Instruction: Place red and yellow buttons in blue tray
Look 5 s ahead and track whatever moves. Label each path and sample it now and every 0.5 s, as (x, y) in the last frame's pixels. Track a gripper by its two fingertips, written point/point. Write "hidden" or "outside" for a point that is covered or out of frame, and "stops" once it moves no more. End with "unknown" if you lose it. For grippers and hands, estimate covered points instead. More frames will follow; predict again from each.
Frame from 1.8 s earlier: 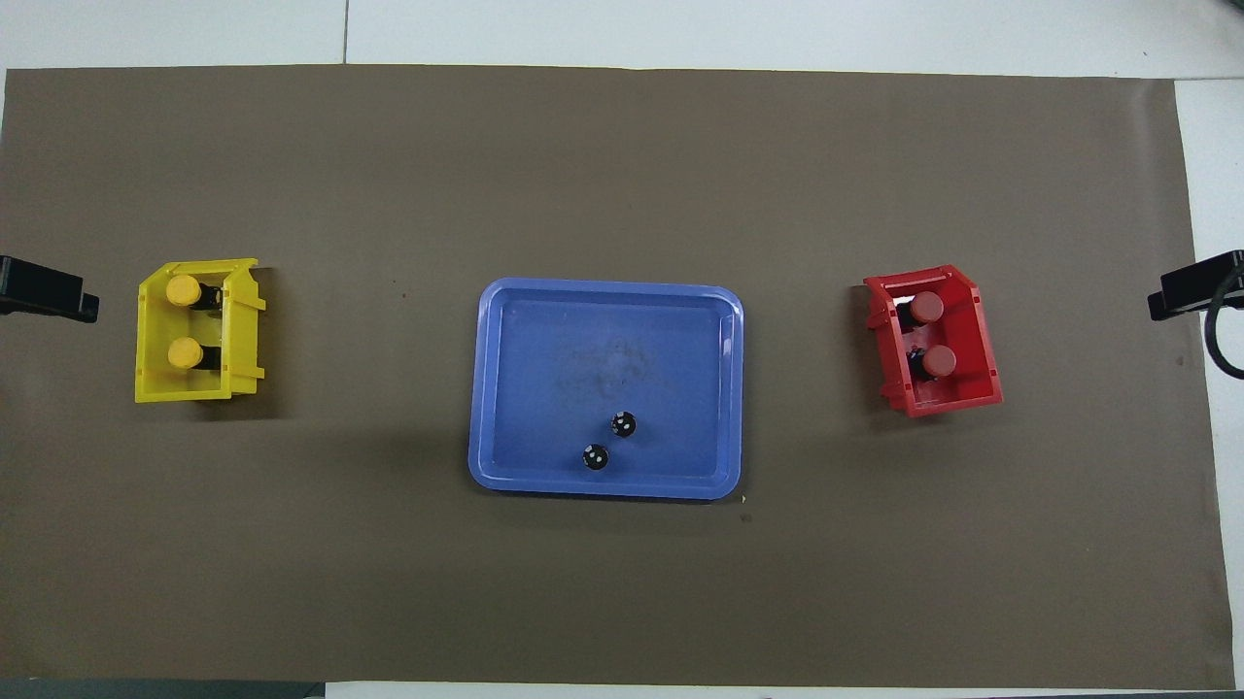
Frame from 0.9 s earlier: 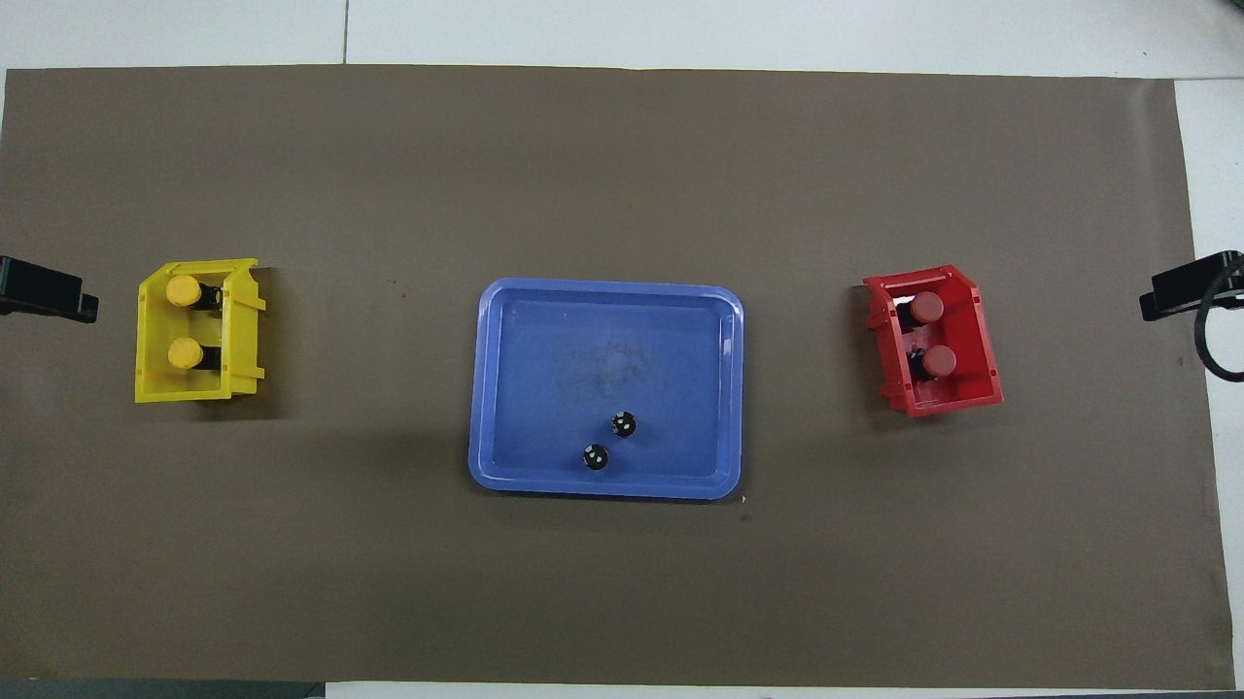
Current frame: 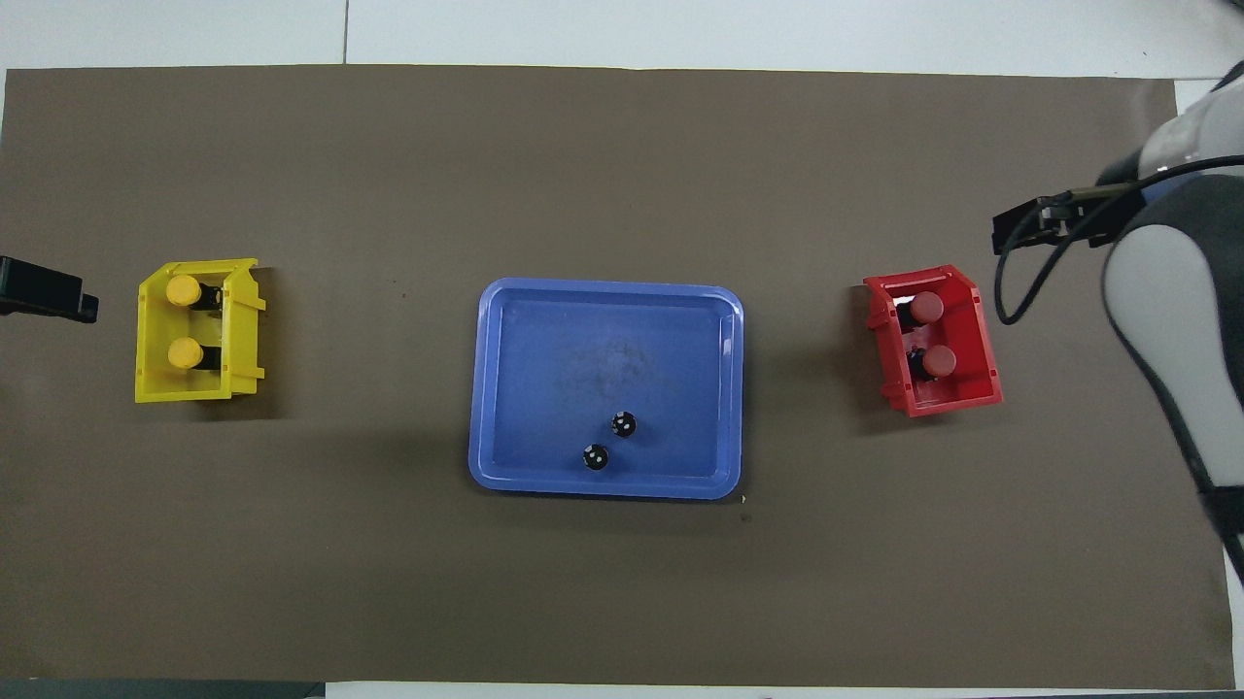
red push button: (921, 309) (921, 309) (921, 309) (921, 309) (937, 294) (887, 250) hidden hidden hidden (624, 338) (624, 338)
robot's left gripper: (82, 308)/outside (79, 309)/outside (76, 309)/outside (66, 309)/outside (60, 304)/outside (74, 288)/outside (145, 274)/(87, 274) (177, 277)/(123, 276) (193, 285)/(142, 286) (200, 285)/(149, 286) (199, 276)/(168, 280)
robot's right gripper: (1058, 231)/(973, 238) (967, 275)/(911, 278) (950, 297)/(904, 299) (943, 306)/(907, 308) (952, 294)/(920, 296) (916, 244)/(880, 246) (670, 298)/(637, 294) (639, 324)/(607, 320) (646, 337)/(611, 332) (747, 286)/(691, 282) (964, 323)/(907, 330)

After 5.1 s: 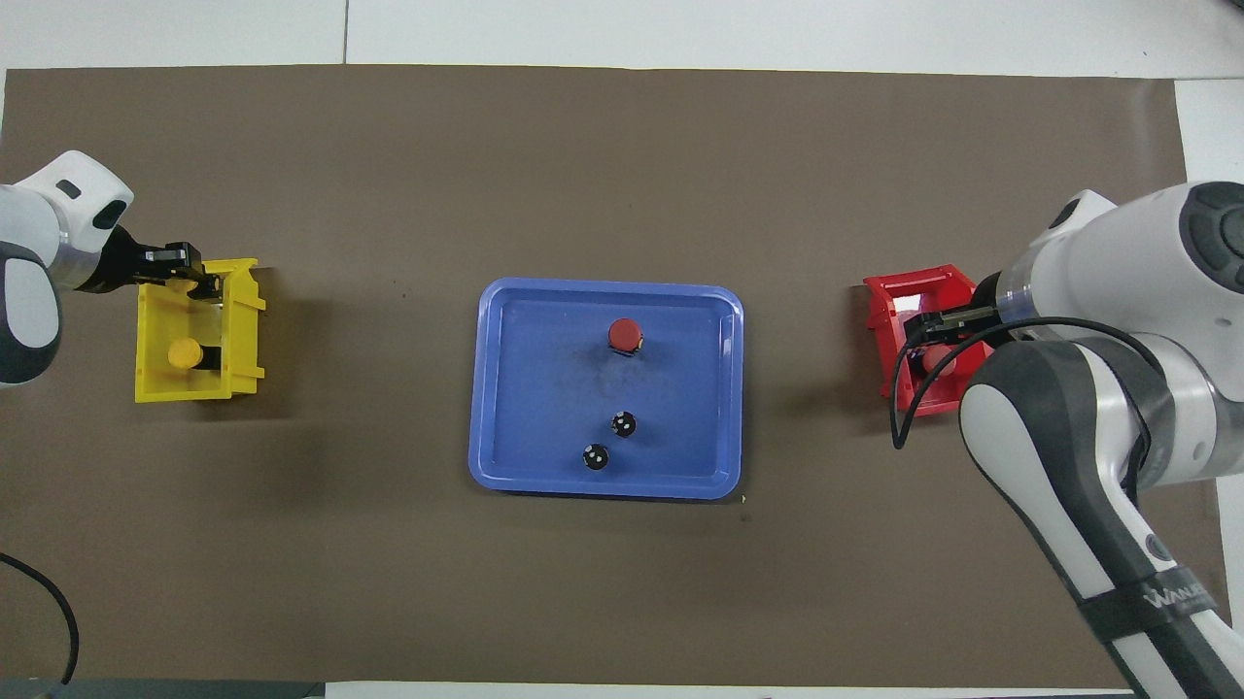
red push button: (933, 361) (933, 361) (933, 361) (933, 361) (937, 357) (941, 315) hidden hidden hidden (700, 344) (700, 344)
yellow push button: (192, 284) (252, 225) (494, 278) hidden (575, 344) stops
robot's left gripper: (190, 267)/(159, 271) (256, 209)/(216, 209) (536, 277)/(502, 284) (562, 325)/(531, 331) (586, 329)/(546, 338) (548, 310)/(472, 322) (284, 283)/(192, 284) (78, 315)/outside (143, 325)/(79, 326) (193, 336)/(139, 335) (208, 341)/(157, 341)
robot's right gripper: (976, 329)/(921, 337) (977, 345)/(928, 355) (969, 353)/(922, 362) (960, 354)/(919, 363) (959, 352)/(929, 360) (960, 301)/(926, 308) (744, 297)/(709, 299) (717, 324)/(686, 325) (720, 341)/(689, 342) (749, 328)/(687, 328) (971, 272)/(878, 256)

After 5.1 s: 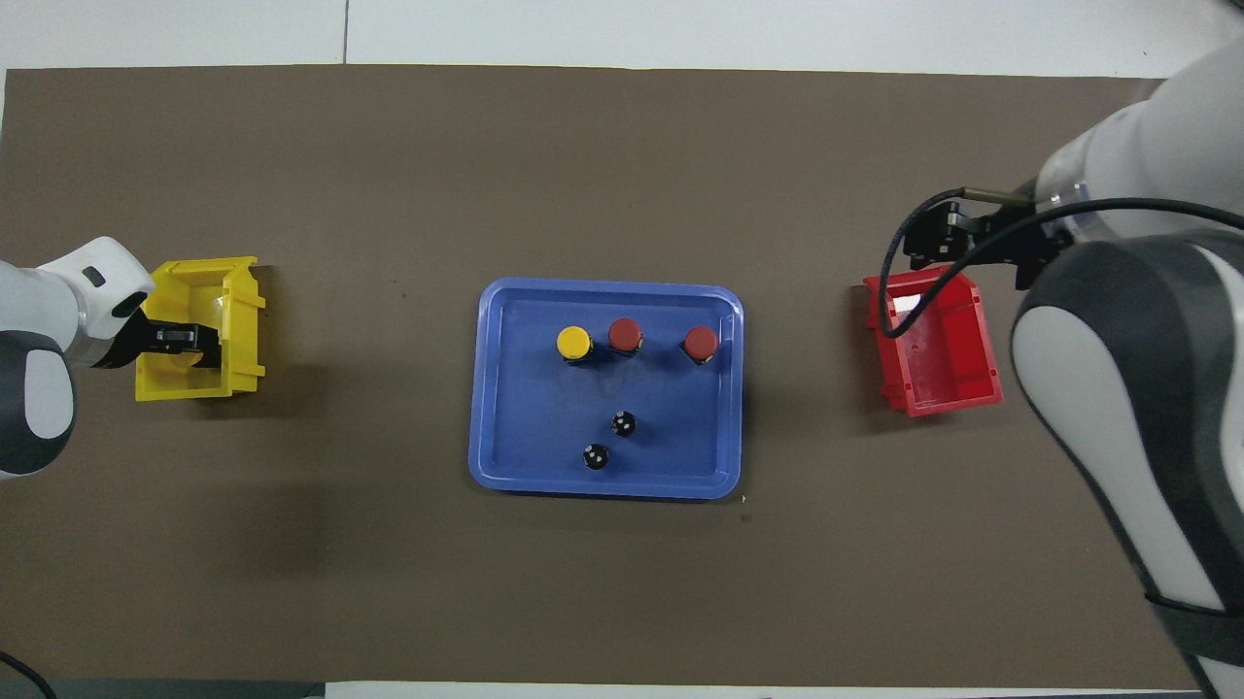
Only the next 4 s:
yellow push button: (192, 353) (173, 330) (313, 289) (441, 301) (499, 329) (514, 337) stops
robot's left gripper: (210, 342)/(159, 341) (186, 328)/(154, 327) (246, 249)/(209, 252) (467, 288)/(433, 293) (510, 317)/(478, 318) (522, 327)/(491, 327) (533, 323)/(493, 324) (498, 304)/(425, 310) (304, 301)/(210, 303)
robot's right gripper: (1020, 277)/(923, 259) outside/(1137, 282) outside/(1148, 297) stops

